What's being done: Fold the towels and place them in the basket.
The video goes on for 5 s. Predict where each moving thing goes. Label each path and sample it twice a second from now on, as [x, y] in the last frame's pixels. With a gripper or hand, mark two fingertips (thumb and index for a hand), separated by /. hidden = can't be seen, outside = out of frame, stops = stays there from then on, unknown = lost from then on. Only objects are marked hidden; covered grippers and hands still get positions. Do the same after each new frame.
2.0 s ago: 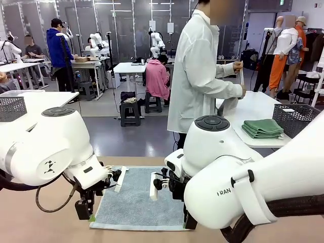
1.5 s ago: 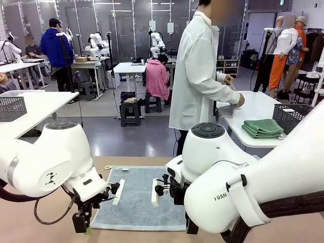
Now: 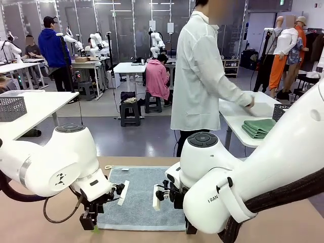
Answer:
beige towel: [244, 108] [241, 109] [239, 109] [242, 108] [244, 108] [244, 109] [244, 109] [241, 104] [240, 100] [242, 102] [243, 106]
hand on the left: [252, 101]/[250, 107] [241, 104]/[239, 110] [237, 104]/[235, 111] [254, 101]/[253, 106] [260, 106]/[260, 109] [257, 109]/[259, 112] [253, 111]/[256, 113] [228, 110]/[226, 116] [214, 121]/[210, 128] [207, 125]/[204, 131] [208, 122]/[206, 128]
hand on the right: outside outside outside outside outside outside outside [235, 92]/[237, 94] [238, 89]/[241, 88] [243, 97]/[248, 94] [245, 105]/[252, 105]
robot's left gripper: [96, 231]/[101, 215] [96, 229]/[101, 217] [98, 225]/[100, 220] [99, 221]/[100, 221] [99, 221]/[99, 221] [97, 227]/[100, 217] [96, 230]/[101, 215] [97, 230]/[101, 219] [99, 225]/[100, 222] stops
robot's right gripper: [187, 217]/[187, 233] [186, 217]/[187, 231] [187, 220]/[187, 230] [187, 223]/[187, 225] stops

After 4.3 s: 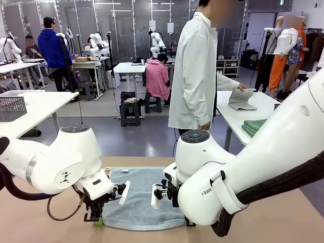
light blue towel: [143, 197] [143, 197] [144, 192] [145, 185] [145, 185] [145, 183] [145, 180] [145, 177] stops
beige towel: [241, 100] [243, 106] [244, 106] [243, 106] [242, 105] [241, 105] hidden hidden hidden [264, 122] [265, 122]
hand on the left: [209, 125]/[205, 131] [205, 125]/[201, 131] [214, 118]/[212, 123] [243, 106]/[240, 110] outside outside outside outside outside [277, 126]/[278, 131] outside
hand on the right: [242, 91]/[246, 89] [245, 105]/[252, 103] [246, 106]/[253, 107] outside outside outside outside outside outside outside outside
robot's left gripper: [99, 224]/[100, 222] [100, 223]/[100, 222] [103, 208]/[103, 207] [102, 188]/[103, 187] [102, 188]/[102, 187] [106, 175]/[107, 174] [110, 166]/[110, 166] [110, 164]/[111, 163] [112, 166]/[112, 164] [112, 165]/[113, 157] [94, 155]/[98, 145]
robot's right gripper: [187, 225]/[187, 226] [187, 225]/[187, 226] [187, 208]/[187, 209] [184, 184]/[184, 185] [183, 185]/[183, 185] [178, 173]/[178, 174] [175, 164]/[174, 165] [179, 161]/[179, 162] [180, 163]/[179, 165] [179, 156]/[177, 165] [187, 142]/[184, 153]

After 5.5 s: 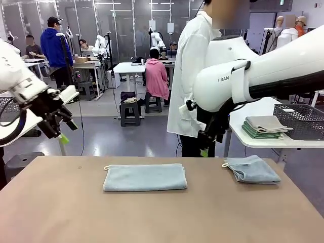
light blue towel: [145, 178] [145, 178] [145, 178] [145, 178] [145, 178] [145, 178] [145, 178] [145, 178] [145, 178] [147, 178] [168, 177]
beige towel: [266, 123] [265, 123] [265, 123] [262, 125] [258, 128] hidden hidden hidden [263, 72] hidden hidden
stack of green towels: [262, 130] [262, 130] [262, 130] [260, 130] [256, 130] hidden hidden hidden [261, 77] hidden hidden
dark gray plastic basket: [300, 121] [294, 117] [288, 112] [285, 109] hidden hidden hidden hidden [253, 93] hidden [252, 102]
hand on the left: outside outside outside [270, 131]/[268, 136] [263, 131]/[261, 136] outside outside [265, 71]/[268, 73] [265, 71]/[268, 73] outside [257, 92]/[258, 96]
robot's left gripper: [66, 142]/[76, 130] [60, 145]/[69, 133] [58, 149]/[69, 137] stops
robot's right gripper: [219, 143]/[204, 155] [209, 153]/[199, 164] [210, 157]/[195, 166] [194, 171]/[173, 170] [191, 176]/[171, 173] [192, 172]/[172, 170] [191, 175]/[174, 173] [190, 176]/[176, 175] [184, 176]/[179, 176] [180, 176]/[179, 176] [201, 174]/[201, 174]

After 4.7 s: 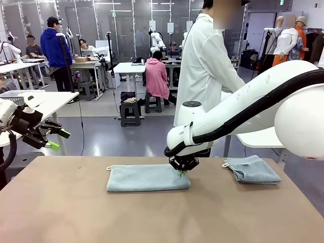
light blue towel: [148, 178] [181, 177] [179, 176] [170, 178] [162, 181] [158, 182] stops
hand on the left: outside [257, 92]/[258, 96] outside outside outside outside outside outside [173, 147]/[170, 151] [165, 143]/[163, 147] [170, 137]/[167, 141]
robot's right gripper: [182, 175]/[182, 175] [213, 175]/[213, 175] [203, 158]/[202, 158] [168, 164]/[168, 164] [153, 170]/[153, 170] [146, 172]/[140, 171] [154, 169]/[140, 165] [184, 178]/[169, 172] [192, 178]/[176, 171] stops

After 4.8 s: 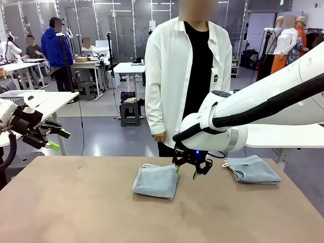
light blue towel: [156, 182] [156, 182] [156, 182] [156, 182] [156, 182] [156, 181] [156, 181] [193, 163] [224, 150] [236, 152] [240, 153]
hand on the left: [165, 138]/[162, 142] [173, 134]/[170, 139] [171, 133]/[168, 138] [164, 135]/[161, 139] [157, 137]/[154, 141] [155, 138]/[152, 143] [156, 138]/[154, 143] [157, 138]/[155, 143] [157, 138]/[154, 142] [155, 138]/[153, 142] [152, 138]/[150, 142]
robot's right gripper: [193, 178]/[177, 171] [187, 176]/[172, 169] [180, 186]/[166, 179] [176, 185]/[164, 179] [171, 184]/[168, 182] [170, 182]/[169, 181] [171, 182]/[169, 181] [204, 148]/[203, 148] [231, 136]/[230, 136] [240, 142]/[239, 142] [245, 144]/[243, 144]

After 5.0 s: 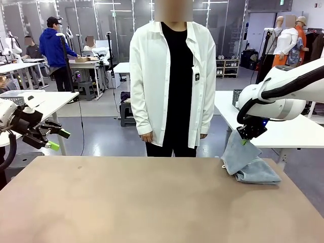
light blue towel: [240, 153] [241, 156] [250, 157] [251, 160] [251, 161] stops
hand on the left: [152, 138]/[150, 142] [146, 139]/[143, 144] [141, 142]/[139, 147] [150, 142]/[147, 147] [157, 143]/[154, 148] [162, 145]/[159, 150] [165, 146]/[162, 151] [168, 146]/[165, 150] [173, 145]/[170, 149] [175, 142]/[172, 147] [174, 140]/[171, 145]
hand on the right: [201, 137]/[203, 139] [195, 137]/[197, 139] [195, 136]/[197, 138] [203, 141]/[205, 142] [209, 144]/[211, 146] [214, 147]/[216, 149] [217, 149]/[220, 150] [220, 150]/[222, 152] [227, 146]/[230, 149] [245, 148]/[253, 152] [258, 162]/[275, 165]
robot's right gripper: [245, 144]/[243, 144] [245, 147]/[244, 147] [259, 151]/[257, 151] [264, 151]/[254, 152] [275, 143]/[258, 145] outside/[303, 90] outside/[303, 70] outside/[301, 74] stops

